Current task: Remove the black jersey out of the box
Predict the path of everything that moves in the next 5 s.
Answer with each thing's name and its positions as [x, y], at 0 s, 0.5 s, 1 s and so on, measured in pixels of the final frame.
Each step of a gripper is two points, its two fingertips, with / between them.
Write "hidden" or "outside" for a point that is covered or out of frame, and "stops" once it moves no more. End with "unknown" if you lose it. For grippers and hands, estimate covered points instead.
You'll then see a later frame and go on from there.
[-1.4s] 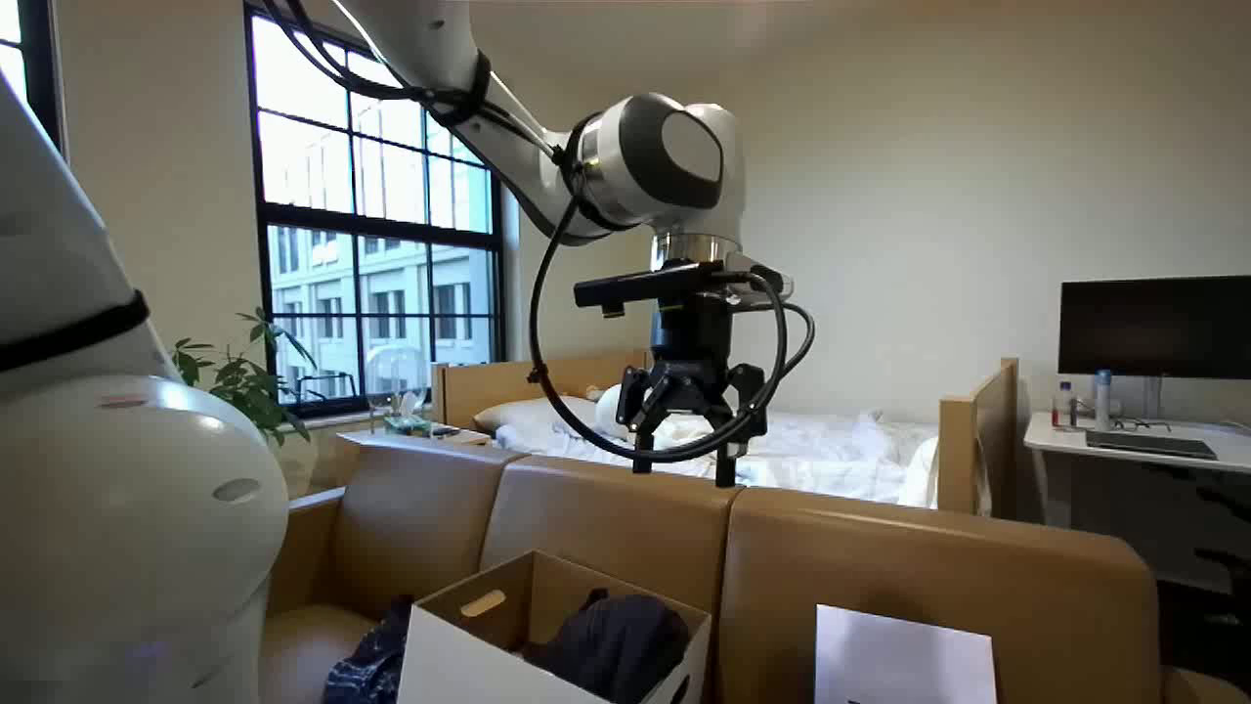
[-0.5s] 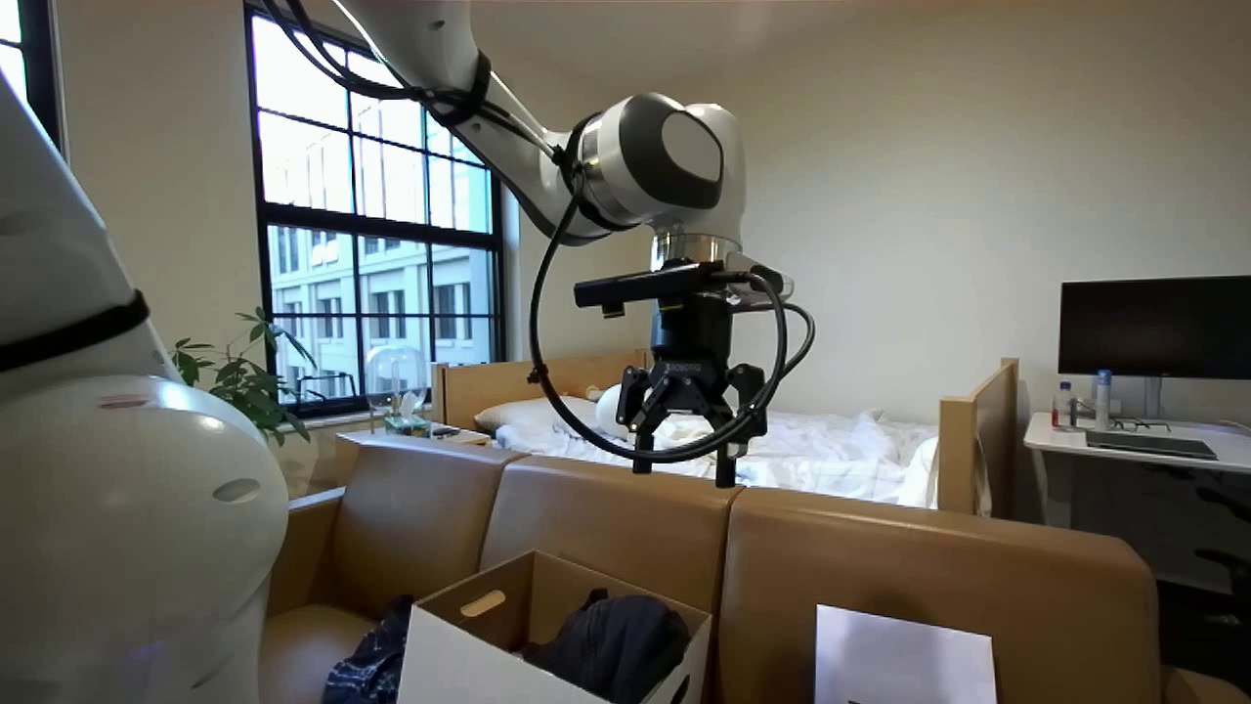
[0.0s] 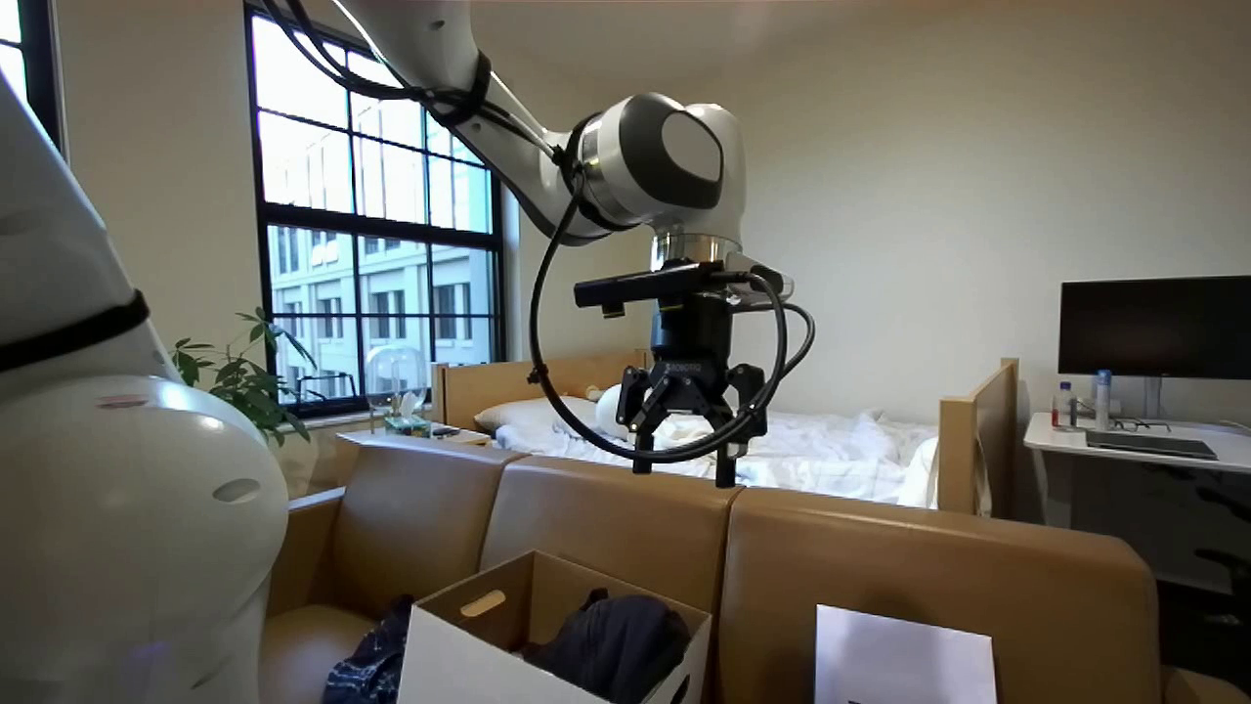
gripper: [723, 487]/[647, 476] [717, 462]/[646, 458] [695, 472]/[631, 473] [694, 479]/[631, 481] [654, 518]/[596, 527] [666, 562]/[614, 576] [665, 569]/[615, 583] [669, 607]/[625, 622] [655, 638]/[621, 655] [643, 659]/[623, 670] [630, 659]/[626, 661]

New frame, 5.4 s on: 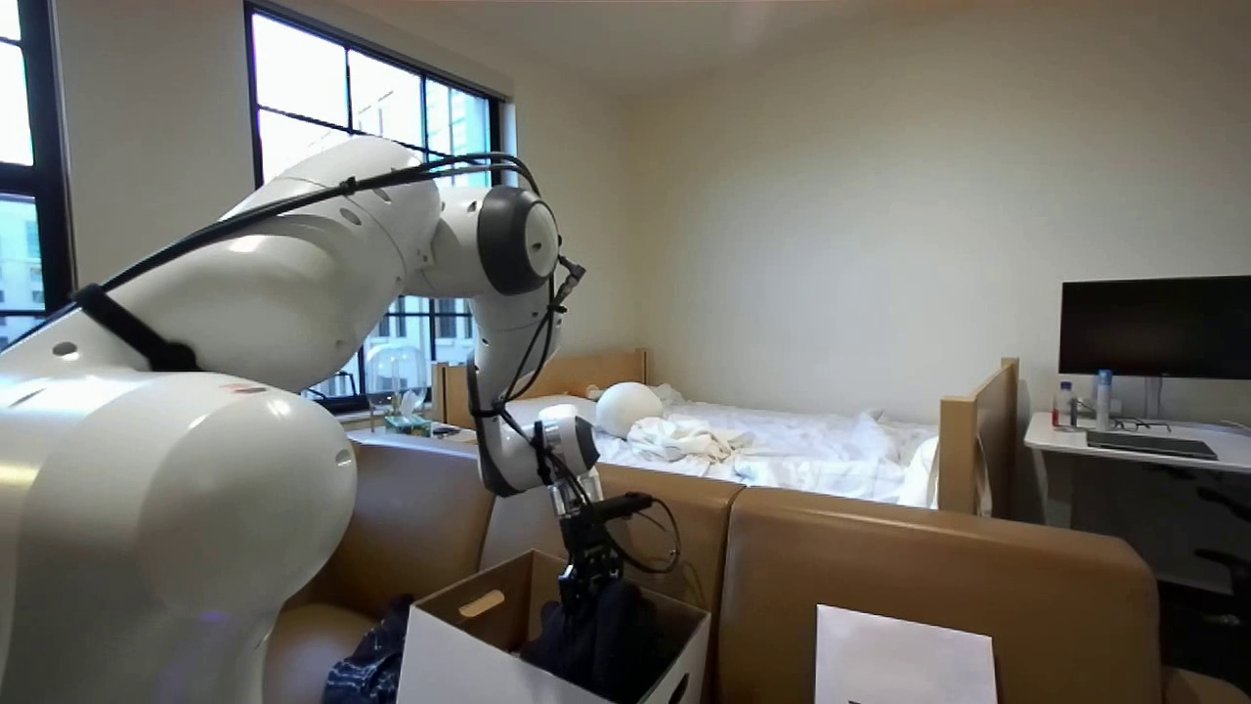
black jersey: [600, 647] [584, 622] [569, 589] [575, 574] [581, 545] [587, 492] [635, 430] [773, 370] [910, 384] [950, 396] [917, 377]
gripper: [607, 625]/[606, 625] [589, 571]/[589, 571] [573, 480]/[573, 480] [551, 419]/[551, 419] [563, 398]/[563, 398] [574, 278]/[574, 278] [652, 168]/[652, 168] [810, 103]/[810, 103] [891, 70]/[891, 70] [886, 79]/[886, 79] [910, 68]/[910, 68]

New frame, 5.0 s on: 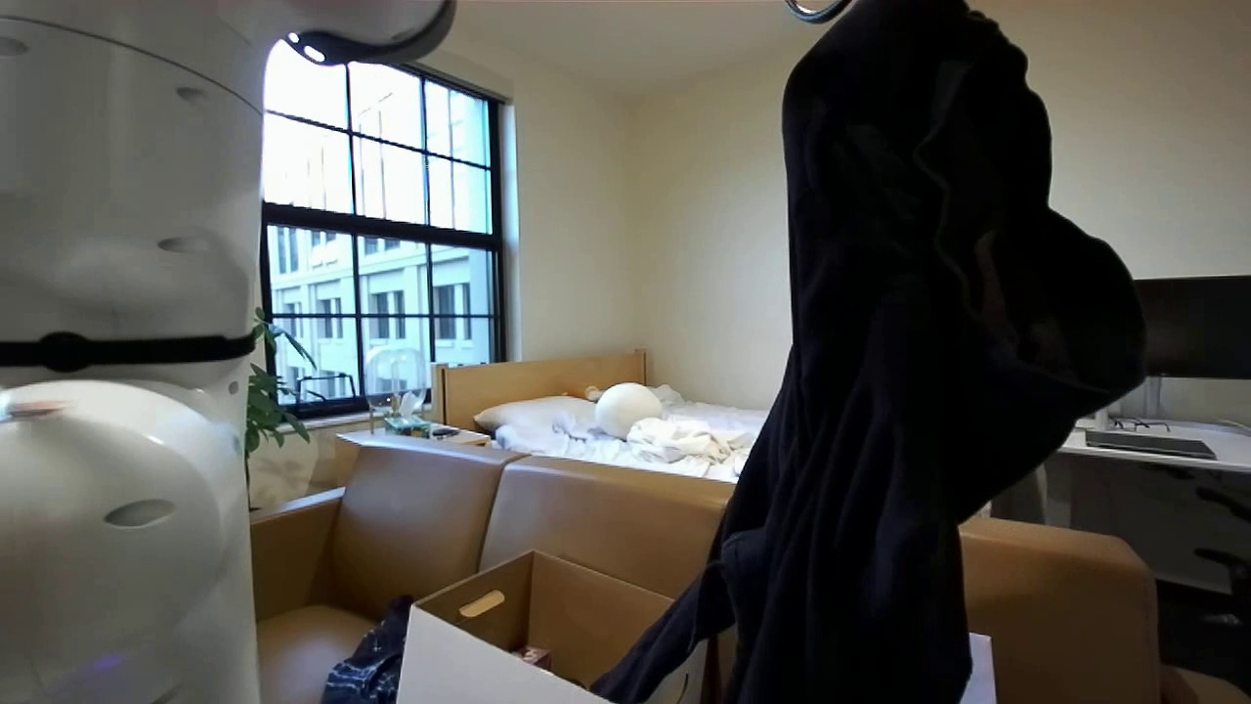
black jersey: [917, 377] [985, 378] [1046, 383] [972, 406] [970, 447] [997, 498] [938, 636] [909, 700] stops
gripper: [910, 68]/[910, 68] [968, 18]/[968, 18] [984, 31]/[984, 31] [928, 86]/[928, 86] [962, 186]/[962, 186] [967, 278]/[967, 278] [965, 305]/[957, 304] [942, 280]/[923, 287] [859, 229]/[834, 241] [737, 306]/[725, 302] [718, 325]/[708, 319]

